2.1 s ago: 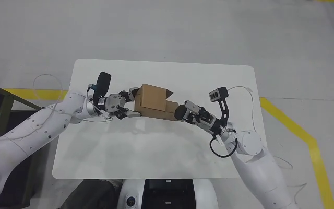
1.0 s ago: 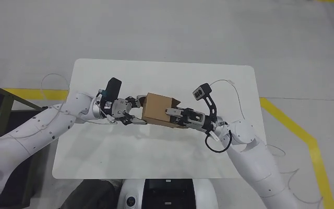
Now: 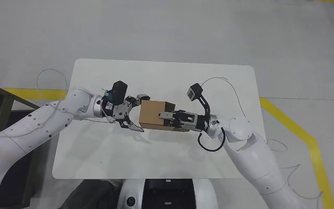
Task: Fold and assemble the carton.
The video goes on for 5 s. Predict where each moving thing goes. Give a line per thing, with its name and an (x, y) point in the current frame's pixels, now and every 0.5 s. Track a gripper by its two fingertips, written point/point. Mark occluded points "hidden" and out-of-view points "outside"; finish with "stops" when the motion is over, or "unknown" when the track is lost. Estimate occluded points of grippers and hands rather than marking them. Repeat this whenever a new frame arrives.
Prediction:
brown cardboard carton: (157, 115) (157, 115) (157, 114) (153, 106) (154, 108) (157, 112) (159, 113) (158, 114) (158, 114) (156, 112) (152, 107)
robot's left gripper: (150, 98)/(142, 134) (152, 102)/(146, 131) (151, 103)/(147, 129) (145, 94)/(142, 117) (148, 97)/(145, 121) (152, 101)/(149, 126) (151, 101)/(148, 125) (152, 104)/(147, 129) (151, 101)/(147, 126) (151, 100)/(147, 126) (147, 96)/(144, 121)
robot's right gripper: (159, 115)/(159, 115) (159, 115)/(159, 115) (163, 107)/(161, 113) (185, 103)/(173, 115) (181, 103)/(168, 115) (175, 106)/(161, 118) (193, 96)/(174, 107) (191, 87)/(174, 101) (182, 97)/(165, 110) (179, 97)/(162, 107) (204, 85)/(184, 97)

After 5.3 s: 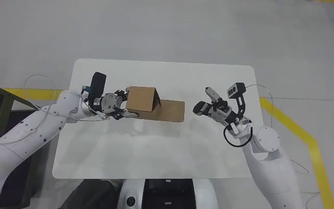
brown cardboard carton: (149, 104) (151, 104) (153, 105) (153, 106) stops
robot's left gripper: (141, 91)/(138, 117) (139, 86)/(137, 112) (146, 92)/(144, 118) (148, 94)/(146, 119) stops
robot's right gripper: (208, 89)/(194, 105) (187, 104)/(178, 120) (183, 104)/(172, 115) (184, 105)/(171, 113) (175, 105)/(169, 110) (171, 108)/(169, 112) (170, 106)/(168, 110) (170, 105)/(168, 110) (170, 106)/(170, 110) (168, 106)/(170, 110) (166, 106)/(168, 109)

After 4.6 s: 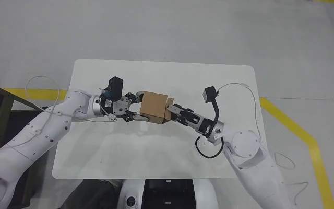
robot's left gripper: (150, 95)/(148, 121) (149, 95)/(149, 120) (149, 95)/(148, 120) (149, 95)/(148, 121) (149, 95)/(148, 121) (149, 95)/(149, 120) (150, 96)/(150, 121) (151, 97)/(151, 121) (149, 93)/(151, 114) (153, 96)/(157, 119) (150, 90)/(155, 117)
robot's right gripper: (168, 107)/(169, 110) (168, 105)/(169, 107) (169, 106)/(170, 108) (168, 104)/(170, 106) (165, 104)/(167, 106) (165, 101)/(171, 109) (168, 100)/(171, 106) (161, 101)/(166, 105) (188, 95)/(185, 99) (198, 98)/(192, 100) (197, 99)/(191, 102)

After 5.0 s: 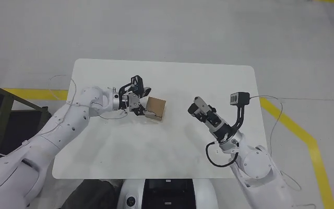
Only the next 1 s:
robot's left gripper: (150, 90)/(155, 117) (123, 72)/(132, 100) (107, 73)/(118, 102)
robot's right gripper: (197, 99)/(191, 102) (198, 98)/(200, 101) (209, 95)/(224, 93)

